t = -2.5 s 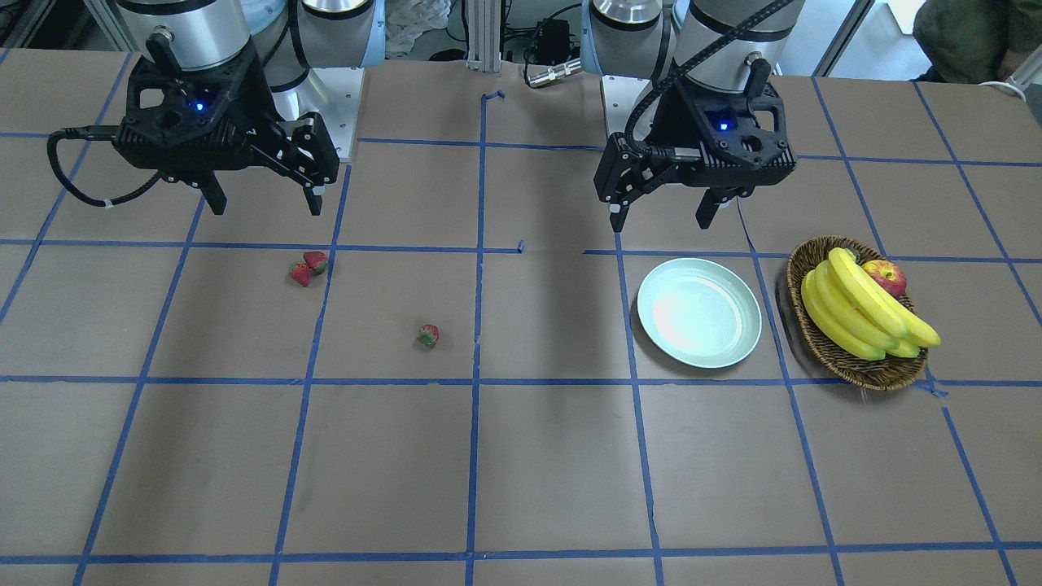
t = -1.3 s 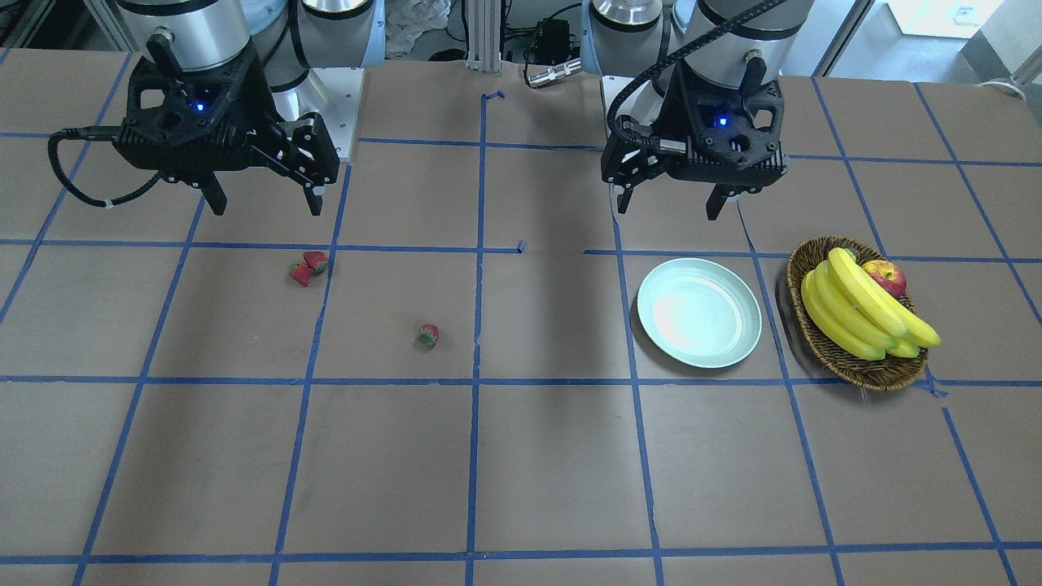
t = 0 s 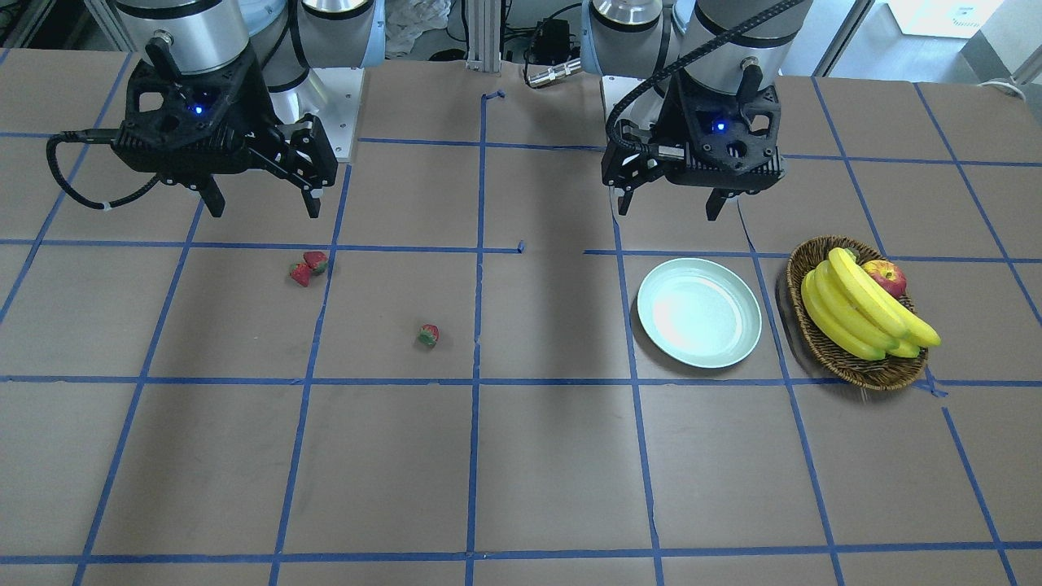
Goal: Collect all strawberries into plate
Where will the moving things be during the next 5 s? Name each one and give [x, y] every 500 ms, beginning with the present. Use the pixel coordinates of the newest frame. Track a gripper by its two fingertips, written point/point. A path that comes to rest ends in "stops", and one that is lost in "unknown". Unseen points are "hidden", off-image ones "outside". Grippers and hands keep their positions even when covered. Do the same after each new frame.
red strawberry: [300, 273] [300, 273] [300, 273] [300, 273] [300, 273] [292, 281] [283, 291] [274, 301] [377, 306] [474, 307] [516, 309]
robot's right gripper: [312, 214]/[224, 213] [281, 246]/[203, 236] [272, 274]/[216, 242] [296, 289]/[255, 258] [311, 285]/[276, 255] [315, 281]/[285, 255] [309, 280]/[294, 267] [287, 304]/[273, 293] [359, 317]/[340, 311] [497, 305]/[477, 307] [530, 304]/[511, 309]

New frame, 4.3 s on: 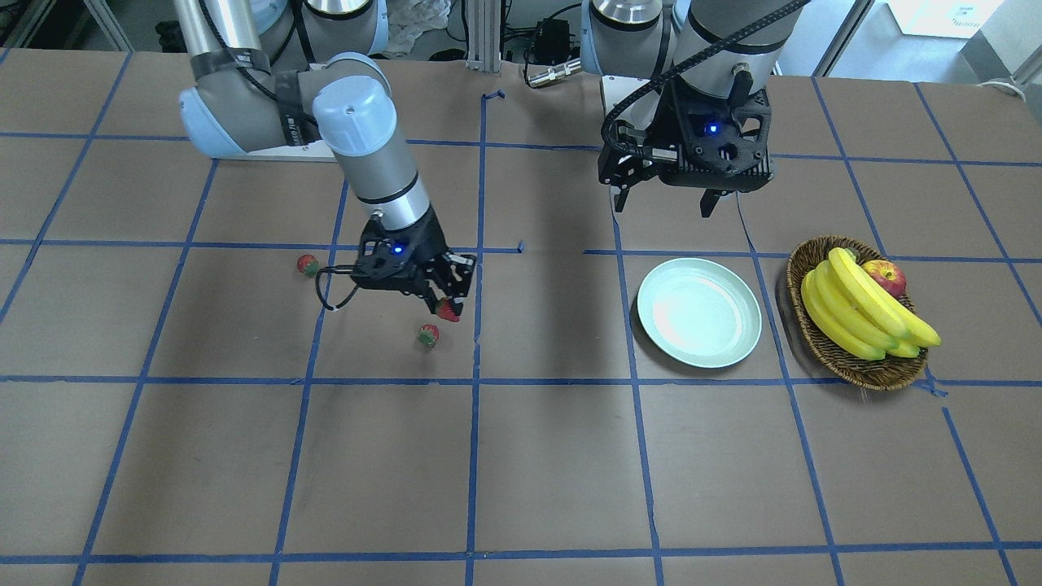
red strawberry: [446, 309] [517, 305] [514, 317] [513, 327] stops
red strawberry: [306, 265] [306, 265] [306, 265] [306, 265] hidden hidden [306, 265] [306, 265] [368, 275] [429, 285] [490, 296]
robot's right gripper: [458, 311]/[438, 310] [530, 303]/[510, 307] [532, 305]/[500, 313] [474, 300]/[418, 303] [366, 287]/[308, 283] [328, 276]/[272, 274] [333, 260]/[282, 261] [323, 265]/[300, 266] [351, 290]/[331, 290] [462, 286]/[442, 286] [507, 297]/[488, 297]

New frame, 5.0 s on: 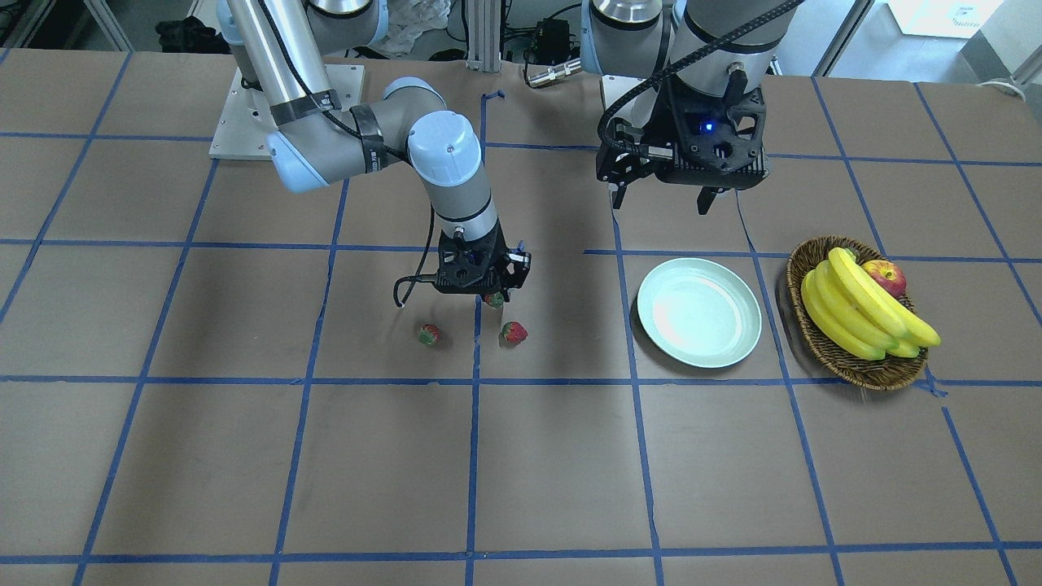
red strawberry: [428, 335] [428, 335] [428, 335] [428, 335] hidden hidden hidden hidden [528, 316] [554, 325] [580, 334]
robot's right gripper: [507, 297]/[488, 297] [519, 296]/[472, 295] [479, 307]/[426, 297] [446, 326]/[394, 311] [446, 344]/[398, 330] [440, 339]/[412, 331] [449, 346]/[430, 342] [511, 332]/[492, 331] [554, 306]/[537, 307] [567, 305]/[528, 308] [525, 302]/[467, 304]

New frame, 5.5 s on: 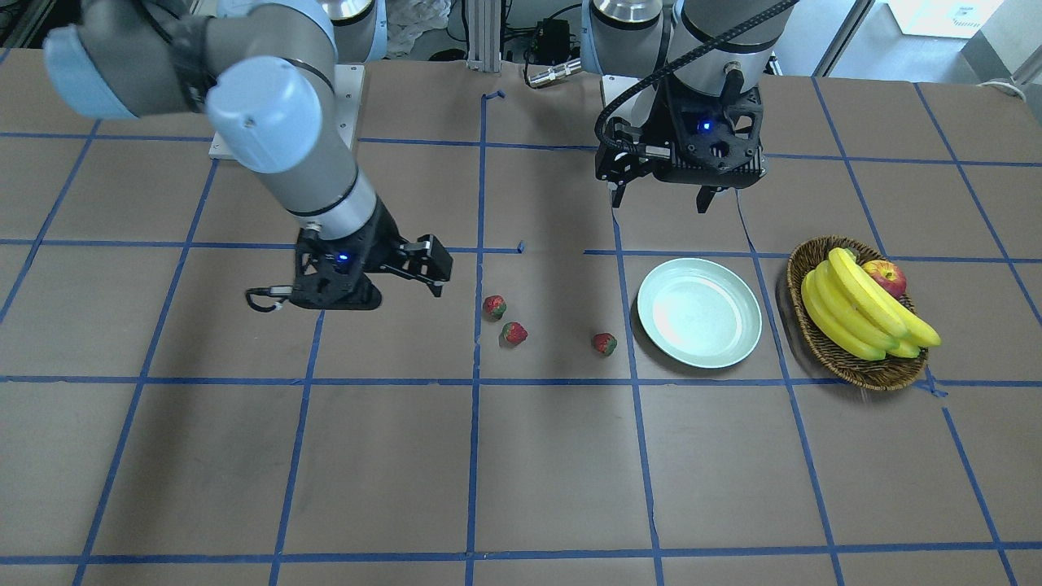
robot's left gripper: [698, 207]/[619, 203] [700, 206]/[621, 203] [705, 207]/[625, 204] [730, 210]/[649, 210] [725, 211]/[646, 213] [715, 210]/[636, 212] [713, 209]/[634, 211] [710, 211]/[632, 213] [661, 264]/[593, 262] [633, 315]/[575, 314] [632, 338]/[579, 337]
robot's right gripper: [396, 277]/[325, 275] [302, 243]/[217, 234] [282, 250]/[192, 239] [286, 242]/[195, 232] [315, 225]/[225, 222] [327, 215]/[239, 214] stops

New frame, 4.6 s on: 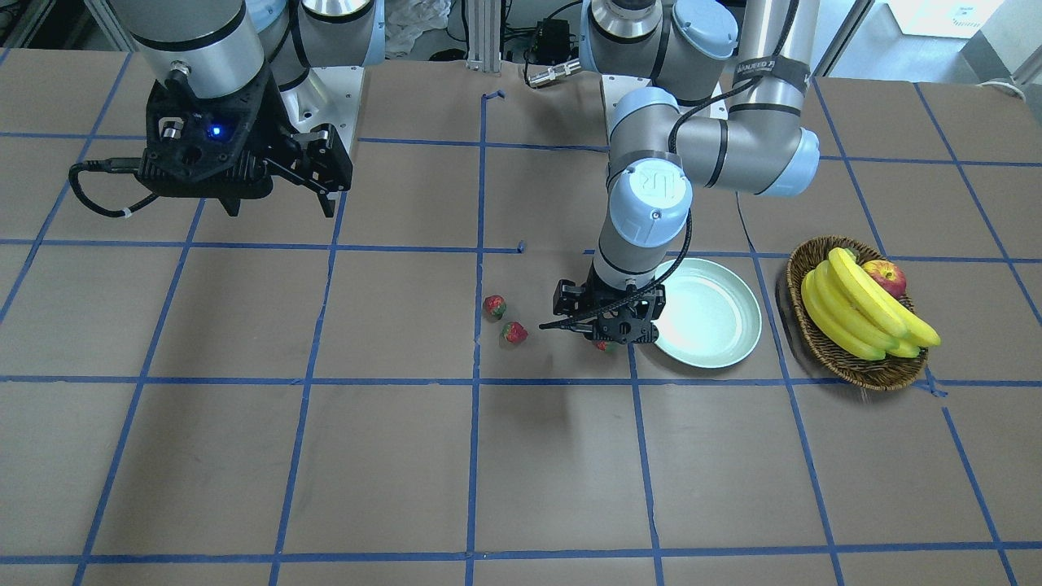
red strawberry: [513, 334] [513, 334] [513, 334] [513, 334] [513, 334] [513, 334] [513, 334] [513, 334] [523, 334] [534, 334] [583, 326]
red strawberry: [604, 342] hidden hidden hidden hidden hidden hidden [661, 286] stops
robot's left gripper: [630, 323]/[574, 321] [632, 341]/[581, 340] [625, 349]/[590, 349] [626, 344]/[606, 345] [685, 316]/[663, 317] [693, 303]/[657, 305] [636, 307]/[583, 321] [551, 314]/[508, 338] [535, 322]/[498, 345] [525, 330]/[508, 339] [601, 327]/[582, 334]

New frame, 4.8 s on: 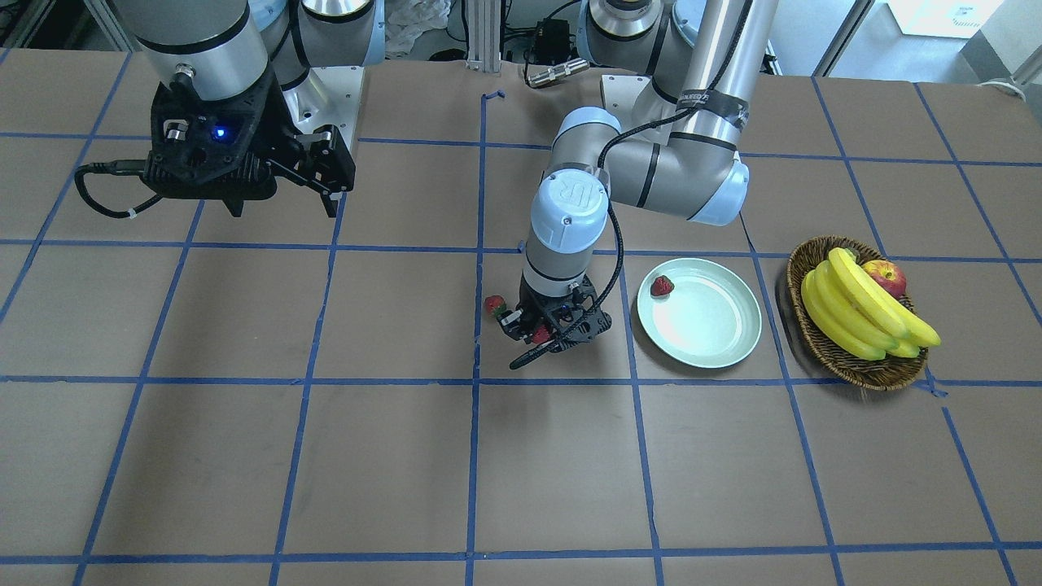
red strawberry: [539, 334] [630, 317] [695, 311] [705, 327] [714, 342] stops
red strawberry: [493, 306] [493, 306] [493, 306] [493, 306] [493, 306] [493, 306] [493, 306] hidden [669, 308] stops
robot's left gripper: [549, 332]/[532, 340] [654, 316]/[634, 322] [712, 294]/[693, 299] [712, 283]/[679, 292] [629, 291]/[578, 312] [533, 299]/[487, 314] [512, 298]/[481, 307] [523, 308]/[505, 313] [636, 306]/[617, 310] [699, 293]/[678, 297] [733, 295]/[672, 303]

